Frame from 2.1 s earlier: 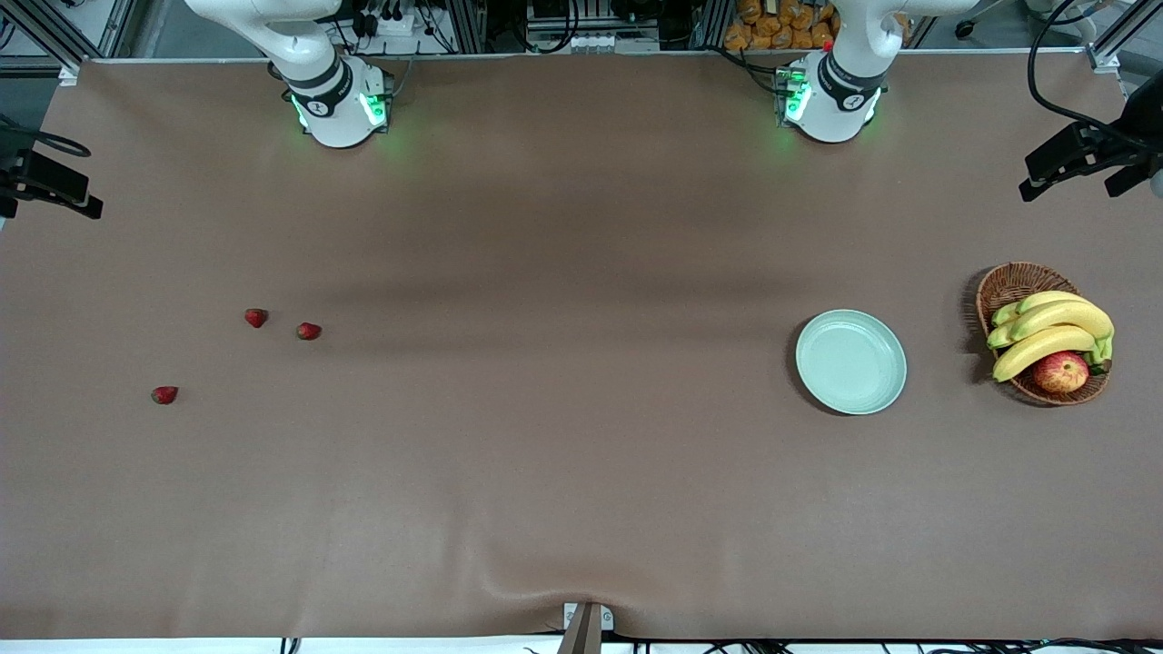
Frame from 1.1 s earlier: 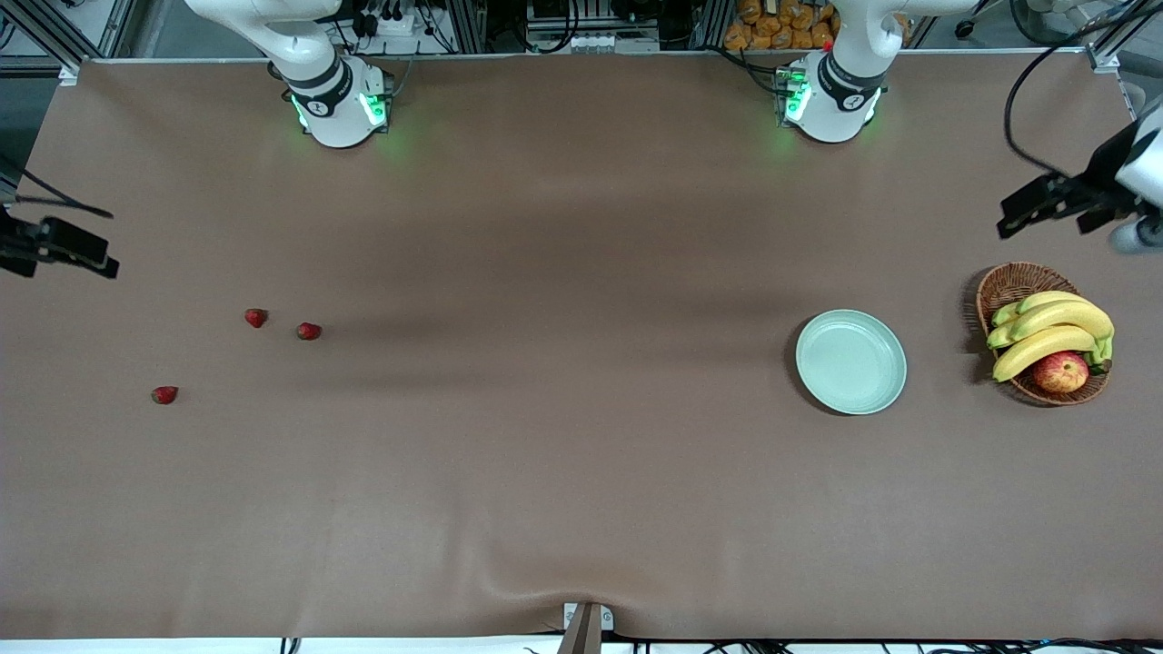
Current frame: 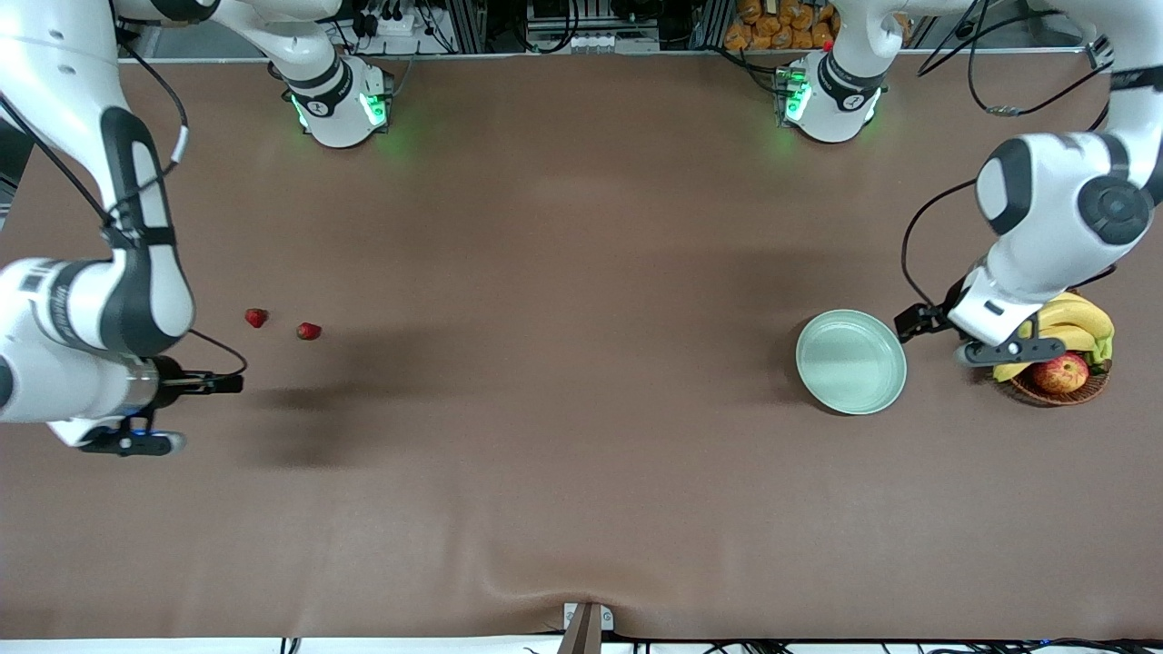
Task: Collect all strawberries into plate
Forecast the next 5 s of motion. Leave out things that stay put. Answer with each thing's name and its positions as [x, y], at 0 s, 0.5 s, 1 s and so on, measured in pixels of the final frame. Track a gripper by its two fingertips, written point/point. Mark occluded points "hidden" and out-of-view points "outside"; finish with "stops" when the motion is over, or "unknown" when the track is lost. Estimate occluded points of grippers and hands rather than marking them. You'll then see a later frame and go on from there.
red strawberry: [309, 331] [309, 331] [309, 331] [317, 334] [348, 348] [441, 350] hidden hidden [662, 333] [671, 331] hidden
robot's left gripper: [903, 339]/[958, 334] [882, 358]/[933, 354] [877, 365]/[927, 360] [866, 367]/[914, 361] [825, 375]/[872, 366] [767, 380]/[812, 368] [711, 399]/[754, 382] [679, 398]/[719, 379] [676, 399]/[716, 380] [657, 384]/[695, 363] [650, 354]/[684, 338]
robot's right gripper: [184, 381]/[238, 383] [244, 355]/[289, 358] [271, 342]/[312, 345] [291, 333]/[319, 335] [316, 338]/[331, 339] [434, 358]/[449, 361] [570, 337]/[585, 341] [628, 331]/[641, 336] [615, 341]/[644, 355] [526, 388]/[555, 414] [369, 374]/[409, 394]

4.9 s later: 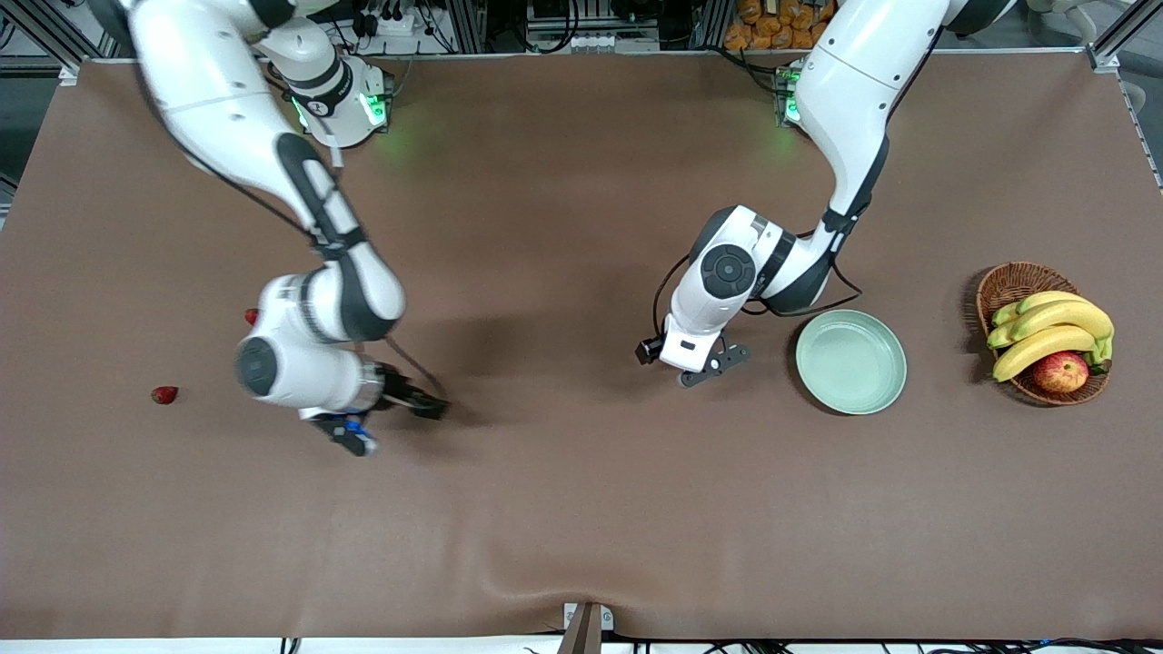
red strawberry: hidden hidden hidden [738, 363] hidden hidden hidden hidden hidden [876, 340] [876, 340]
red strawberry: [256, 316] hidden [256, 316] [256, 316] [256, 316] [256, 316] hidden hidden hidden [661, 332] hidden
robot's left gripper: [649, 359]/[685, 342] [652, 341]/[682, 327] [668, 327]/[680, 321] [732, 355]/[744, 349] [832, 365]/[845, 360] [837, 365]/[863, 356] [829, 369]/[879, 353] [791, 370]/[841, 354] [744, 366]/[791, 348] [735, 366]/[781, 346] [694, 362]/[737, 341]
robot's right gripper: [408, 383]/[444, 406] [285, 341]/[333, 357] [220, 327]/[267, 336] [231, 317]/[276, 319] [224, 308]/[267, 310] [243, 309]/[263, 310] [279, 350]/[294, 350] [475, 340]/[487, 343] [593, 316]/[604, 320] [627, 317]/[649, 322] [556, 365]/[583, 382]

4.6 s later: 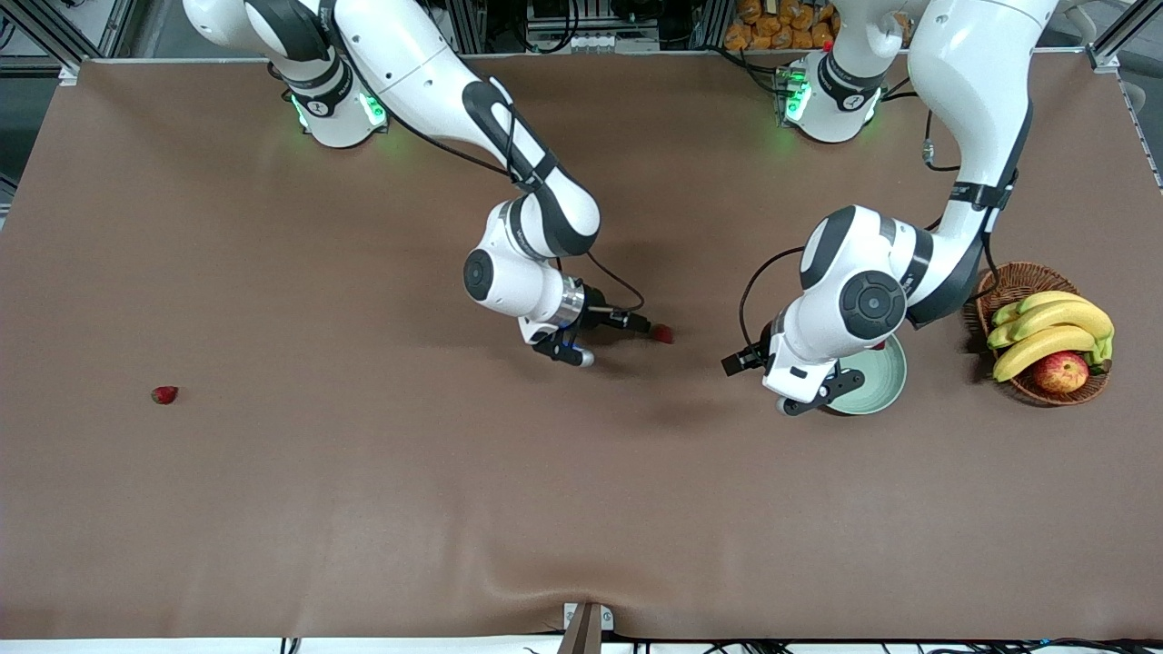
red strawberry: [164, 394] [164, 394] [164, 394] [164, 394] [164, 394] [164, 394] [164, 394] [166, 394] [209, 410] [355, 430] [541, 372]
robot's left gripper: [734, 366]/[780, 346] [688, 360]/[732, 339] [688, 342]/[733, 327] [692, 332]/[730, 321] [697, 331]/[728, 323] [710, 337]/[724, 332] [800, 367]/[816, 363] [847, 373]/[865, 369] [837, 386]/[887, 376] [793, 379]/[843, 365] [756, 371]/[804, 352]
robot's right gripper: [623, 319]/[648, 326] [535, 371]/[562, 392] [353, 381]/[383, 399] [228, 371]/[272, 379] [137, 373]/[188, 369] [131, 396]/[181, 384] [136, 403]/[178, 391] [151, 392]/[175, 384] [178, 412]/[194, 406] [358, 429]/[374, 426] [551, 361]/[566, 363]

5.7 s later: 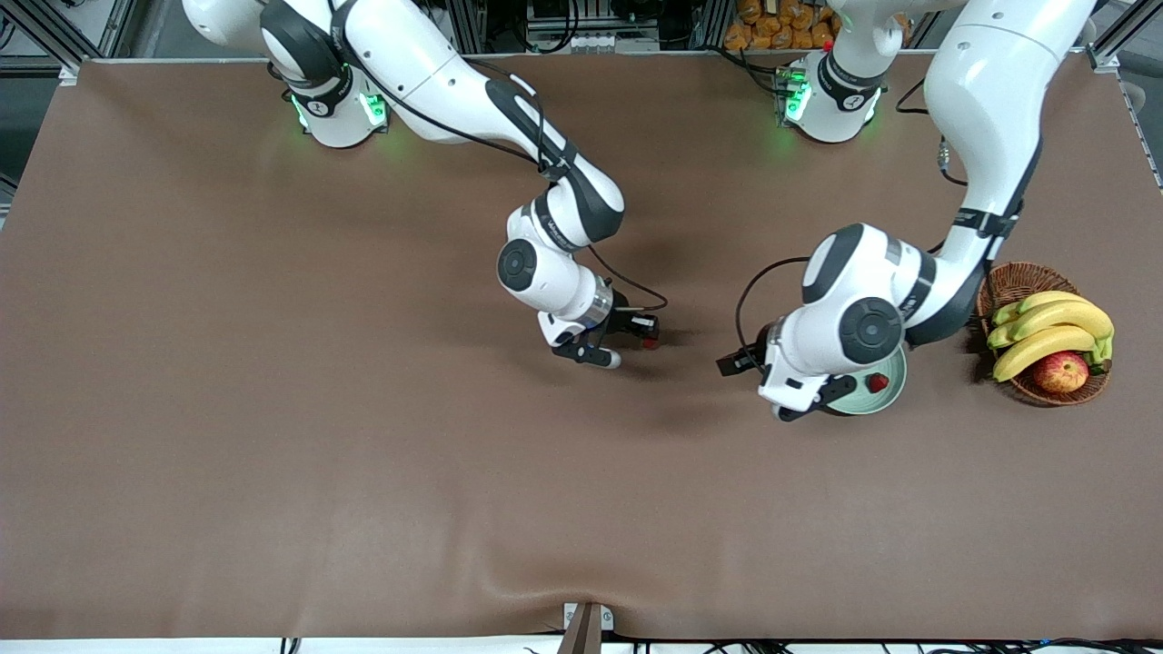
red strawberry: [649, 340] [629, 354] [608, 369] [592, 376] hidden [589, 380] hidden hidden hidden hidden hidden
robot's left gripper: [728, 363]/[773, 342] [703, 359]/[748, 337] [678, 361]/[720, 338] [613, 377]/[651, 352] [579, 391]/[613, 373] [577, 381]/[602, 372] [582, 382]/[606, 374] [589, 385]/[604, 380] [672, 391]/[688, 384] [799, 363]/[815, 357] [838, 354]/[862, 347]
robot's right gripper: [643, 332]/[656, 334] [646, 338]/[666, 342] [572, 362]/[607, 377] [357, 373]/[401, 393] [209, 335]/[262, 350] [75, 278]/[142, 286] [15, 261]/[95, 263] [10, 255]/[88, 258] [23, 240]/[97, 244] stops

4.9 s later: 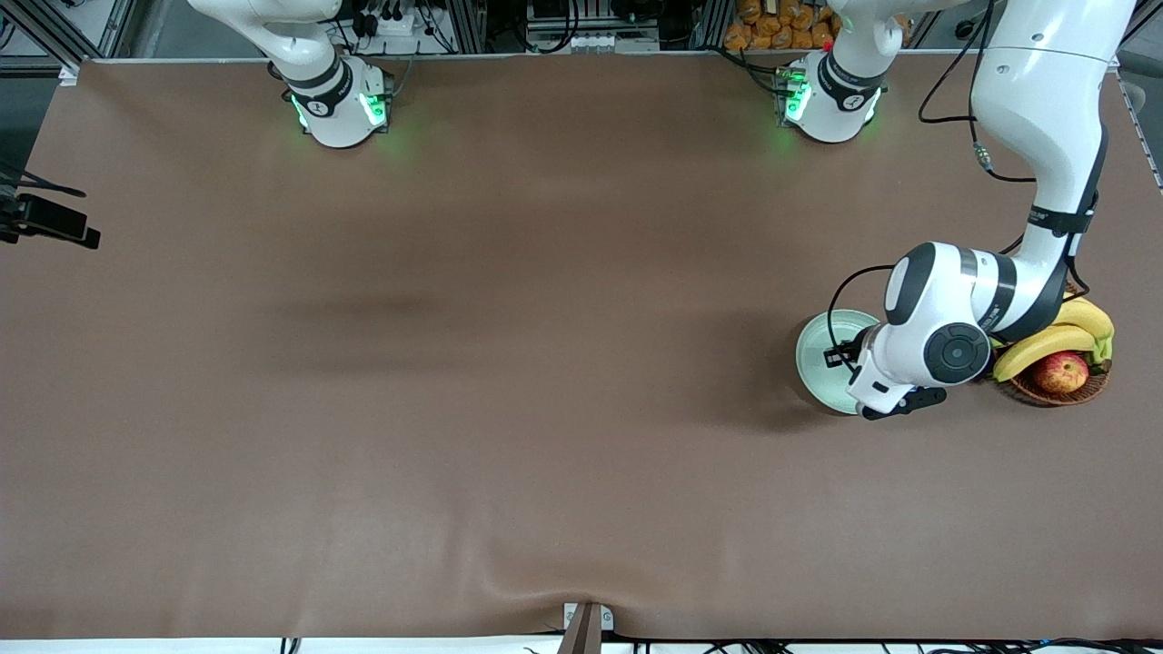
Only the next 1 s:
robot's left gripper: [838, 352]/[859, 346] [869, 365]/[926, 347] [928, 326]/[997, 308]

